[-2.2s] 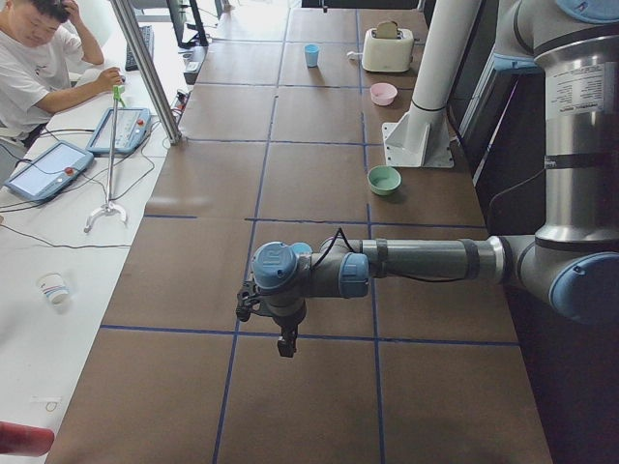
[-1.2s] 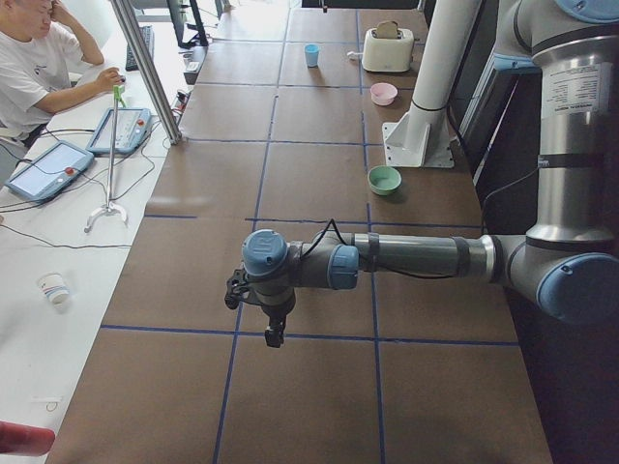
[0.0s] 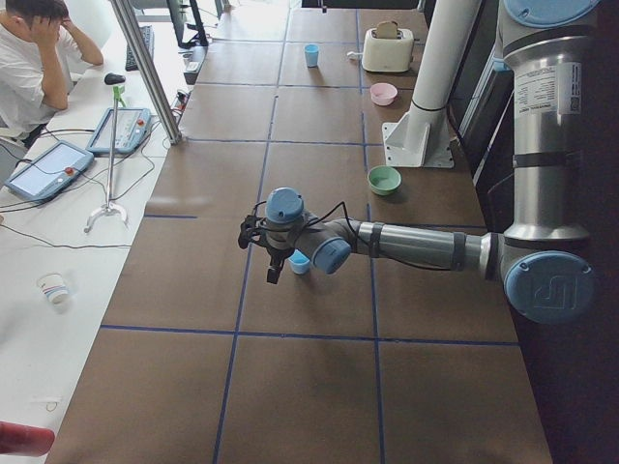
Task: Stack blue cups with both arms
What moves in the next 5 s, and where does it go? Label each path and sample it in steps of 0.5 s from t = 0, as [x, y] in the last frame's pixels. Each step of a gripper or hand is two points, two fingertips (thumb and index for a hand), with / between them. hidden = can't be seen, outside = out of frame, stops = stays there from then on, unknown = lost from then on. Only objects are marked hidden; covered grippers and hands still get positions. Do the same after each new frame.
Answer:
blue cup: [300, 258] [300, 258] [300, 258] [300, 250] [299, 216] [298, 182] [303, 149] [311, 132] stops
hand on the left: [32, 25]/[36, 16] [36, 23]/[41, 13] [41, 21]/[47, 9] [44, 19]/[51, 6] [42, 20]/[50, 6] [40, 20]/[48, 6] [31, 21]/[37, 8] [17, 23]/[17, 12] [6, 27]/[2, 16] [14, 26]/[14, 15] [22, 25]/[27, 14]
hand on the right: [58, 21]/[53, 14] [62, 21]/[56, 11] [65, 21]/[59, 9] [68, 21]/[62, 8] [67, 21]/[61, 8] [67, 21]/[61, 9] [68, 24]/[62, 12] [70, 27]/[64, 16] outside outside outside
robot's left gripper: [278, 278]/[286, 251] [302, 274]/[305, 249] [304, 281]/[307, 256] [303, 284]/[306, 261] [299, 267]/[299, 266] [291, 216]/[291, 216] [304, 152]/[304, 152] [313, 139]/[313, 139] [315, 144]/[314, 138] [313, 144]/[312, 128] [304, 156]/[308, 138]

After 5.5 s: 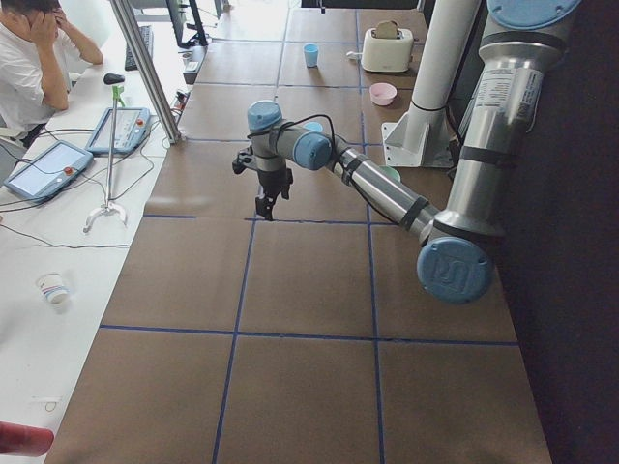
blue cup: [311, 56] [311, 56] [311, 56] [311, 56] [311, 56] [311, 56] [307, 60] [297, 67] [295, 81] [300, 100] [306, 115]
hand on the left: [30, 23]/[40, 13] [28, 24]/[37, 13] [26, 25]/[35, 13] [28, 19]/[35, 4] [30, 22]/[37, 8] [31, 25]/[39, 12] [31, 26]/[38, 13] [28, 23]/[33, 9] stops
hand on the right: [56, 20]/[52, 11] [55, 21]/[52, 11] [54, 21]/[51, 11] [48, 14]/[43, 2] [50, 17]/[46, 6] [54, 20]/[49, 10] [53, 20]/[48, 10] [47, 18]/[41, 6] stops
robot's left gripper: [270, 223]/[285, 203] [269, 325]/[283, 293] [282, 349]/[293, 315] [283, 348]/[294, 314] [284, 349]/[294, 314] [285, 349]/[295, 315] [285, 350]/[295, 315] [285, 349]/[295, 315] [283, 343]/[290, 308] stops
robot's right gripper: [323, 11]/[320, 4] [319, 12]/[315, 5] [310, 25]/[307, 19] [303, 39]/[301, 32] [311, 49]/[308, 41] [313, 54]/[310, 46] [309, 52]/[309, 51] [299, 55]/[299, 55] [297, 82]/[297, 82] [306, 103]/[306, 103] [313, 113]/[313, 113]

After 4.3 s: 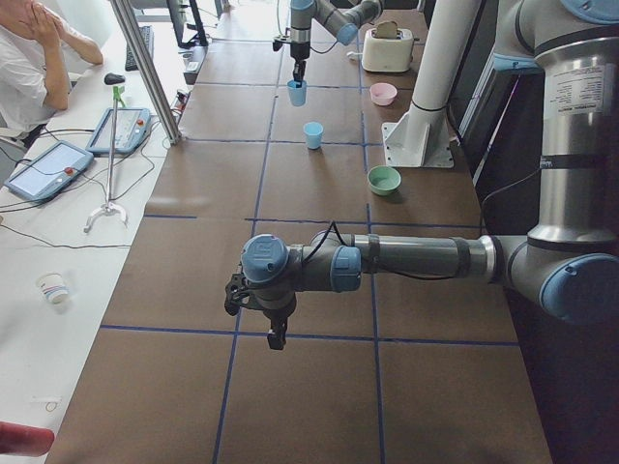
blue cup: [297, 93] [304, 108] [310, 124] [313, 131] stops
hand on the left: [25, 18]/[30, 4] [25, 20]/[29, 5] [25, 21]/[28, 7] [25, 21]/[27, 6] [24, 21]/[26, 5] [23, 21]/[25, 7] [24, 22]/[26, 8] [24, 23]/[28, 9] [31, 21]/[34, 10] [38, 21]/[42, 12] [44, 22]/[51, 15]
hand on the right: [45, 15]/[38, 3] [44, 16]/[37, 4] [44, 17]/[37, 4] [43, 17]/[36, 4] [42, 16]/[35, 3] [42, 16]/[34, 4] [42, 17]/[35, 4] [42, 17]/[36, 5] [45, 17]/[42, 6] [49, 18]/[49, 9] [55, 19]/[56, 12]
robot's left gripper: [283, 342]/[289, 307] [283, 341]/[289, 306] [284, 342]/[289, 307] [285, 342]/[290, 307] [285, 343]/[291, 308] [285, 343]/[290, 308] [284, 341]/[289, 307] [287, 345]/[292, 310] [290, 346]/[295, 311] stops
robot's right gripper: [302, 95]/[302, 94] [311, 112]/[311, 112] [314, 114]/[315, 113] [315, 118]/[318, 112] [309, 106]/[312, 95] [291, 58]/[288, 47] [311, 15]/[305, 8] [324, 11]/[319, 4] stops

